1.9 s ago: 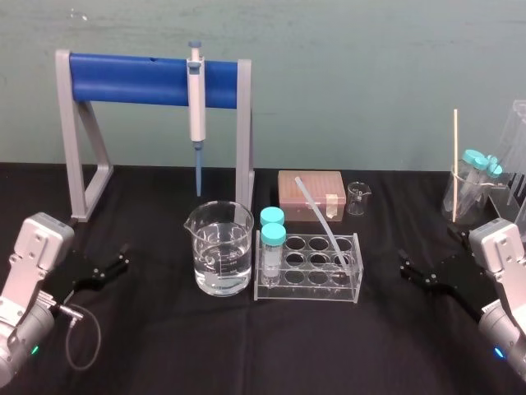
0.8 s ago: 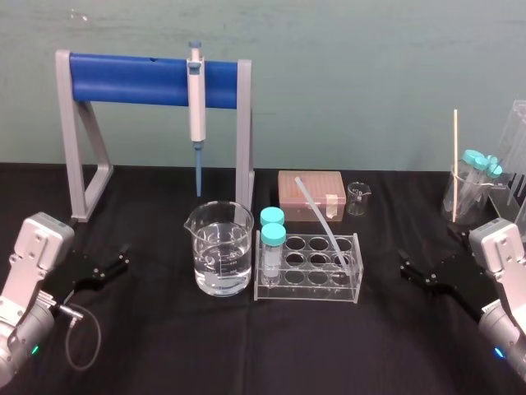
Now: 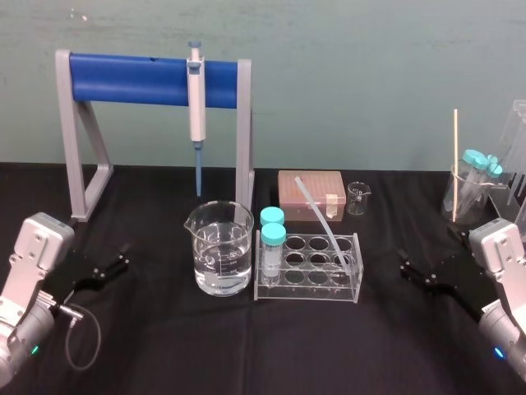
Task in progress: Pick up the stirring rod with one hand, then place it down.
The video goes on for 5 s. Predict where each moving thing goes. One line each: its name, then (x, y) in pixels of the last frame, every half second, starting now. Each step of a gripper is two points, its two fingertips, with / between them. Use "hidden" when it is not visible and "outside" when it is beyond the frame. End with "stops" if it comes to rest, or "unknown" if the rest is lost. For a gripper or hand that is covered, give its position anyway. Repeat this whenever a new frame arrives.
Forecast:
robot's right gripper: (401, 249)/(446, 227) (393, 235)/(435, 208) (360, 228)/(396, 196) (341, 222)/(373, 188) (317, 217)/(345, 182) (297, 214)/(321, 177) (288, 213)/(312, 177) (289, 212)/(312, 177) (294, 204)/(307, 185) (302, 197)/(305, 193) (302, 197)/(305, 193)

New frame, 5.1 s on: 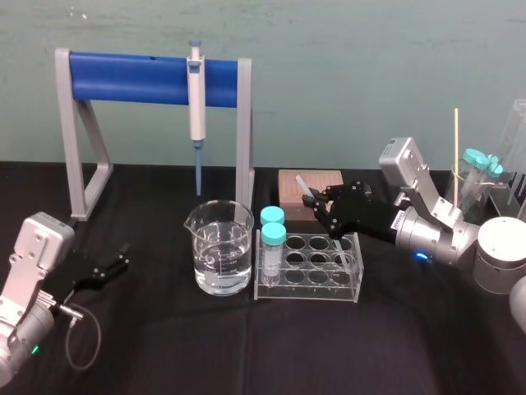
translucent white stirring rod: (326, 225) (330, 201) (338, 165) (355, 156) (363, 157) (363, 164) (364, 170) stops
robot's right gripper: (302, 197)/(305, 193) (308, 172)/(310, 169) (321, 132)/(324, 129) (350, 112)/(354, 109) (358, 129)/(361, 126) (358, 136)/(361, 134) stops

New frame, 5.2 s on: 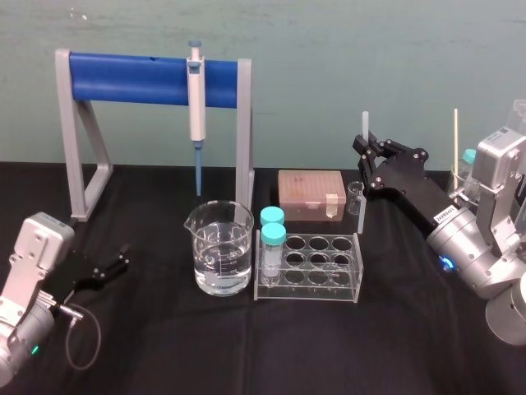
translucent white stirring rod: (364, 173) (364, 173) (364, 173) (361, 172) (353, 176) (343, 185) (333, 194) (334, 204) (336, 213) (338, 218) (336, 221)
robot's right gripper: (357, 136)/(361, 134) (357, 136)/(361, 134) (357, 136)/(361, 134) (355, 137)/(358, 135) (333, 140)/(337, 138) (327, 151)/(330, 149) (320, 162)/(323, 160) (322, 173)/(325, 170) (324, 180)/(327, 178) (325, 188)/(328, 185) (325, 187)/(328, 185)

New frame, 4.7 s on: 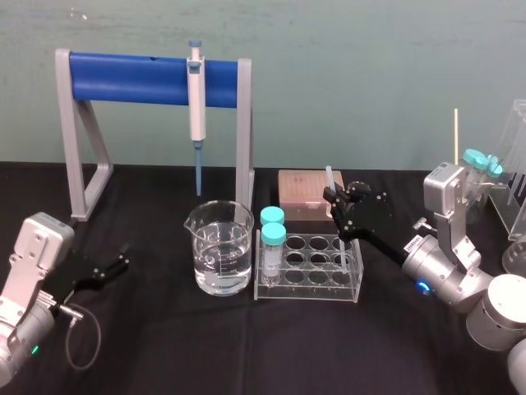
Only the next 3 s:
translucent white stirring rod: (339, 220) (333, 222) (330, 224) stops
robot's right gripper: (325, 188)/(328, 185) (322, 188)/(329, 182) (312, 193)/(336, 174) (307, 197)/(342, 171) (309, 179)/(347, 149) (346, 165)/(391, 144) (369, 200)/(413, 191)

